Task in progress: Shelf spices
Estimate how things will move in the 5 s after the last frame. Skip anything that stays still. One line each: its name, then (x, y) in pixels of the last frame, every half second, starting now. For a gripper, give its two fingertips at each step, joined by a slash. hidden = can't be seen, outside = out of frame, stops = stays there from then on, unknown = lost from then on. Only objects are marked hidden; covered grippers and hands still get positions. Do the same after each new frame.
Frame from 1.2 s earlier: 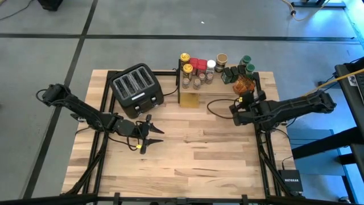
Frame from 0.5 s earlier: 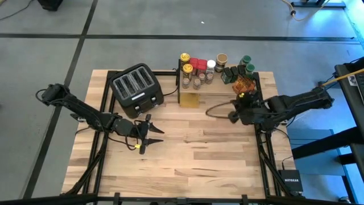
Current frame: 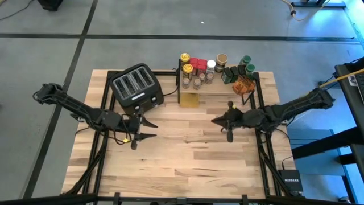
robot's left gripper: (158, 128)/(157, 135) (156, 125)/(155, 132) (152, 125)/(151, 131) (145, 113)/(145, 119) (140, 111)/(140, 117) stops
robot's right gripper: (212, 121)/(212, 121) (218, 121)/(218, 121) (220, 119)/(220, 119) (219, 122)/(218, 121) (221, 120)/(221, 120) (226, 114)/(226, 114) stops

